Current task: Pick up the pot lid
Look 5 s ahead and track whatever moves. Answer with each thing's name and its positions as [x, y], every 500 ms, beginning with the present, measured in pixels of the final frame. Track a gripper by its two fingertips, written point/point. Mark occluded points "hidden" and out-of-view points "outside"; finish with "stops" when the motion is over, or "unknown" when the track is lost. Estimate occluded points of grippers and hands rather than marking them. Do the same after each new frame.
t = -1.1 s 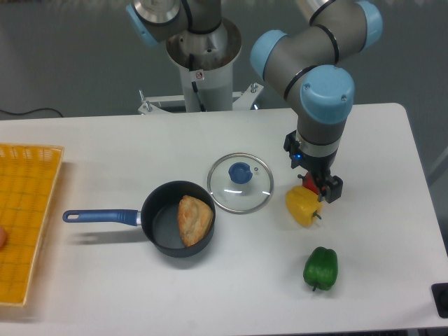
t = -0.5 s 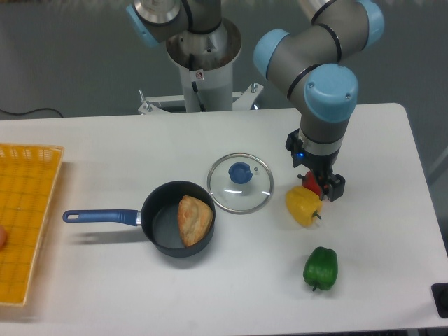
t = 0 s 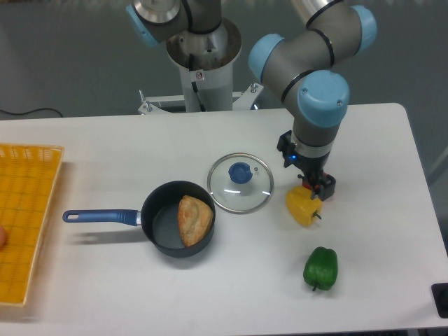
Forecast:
gripper: [315, 195]/[291, 165] [287, 196]/[264, 167] [261, 185]/[245, 154] [257, 181]/[242, 152] [253, 183]/[239, 154] [251, 184]/[237, 155] [250, 186]/[237, 158] [249, 190]/[236, 162] [248, 191]/[236, 162] stops

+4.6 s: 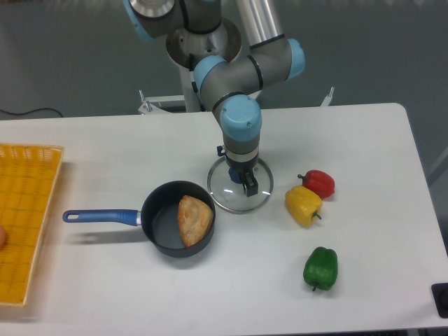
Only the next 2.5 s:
glass pot lid with blue knob: [240, 183] [241, 184] [242, 184] [245, 183] [247, 179] [248, 176]
gripper: [248, 190]/[237, 163] [246, 189]/[237, 165] [246, 187]/[238, 167] [250, 188]/[242, 168] [252, 181]/[243, 160] [253, 177]/[244, 156]

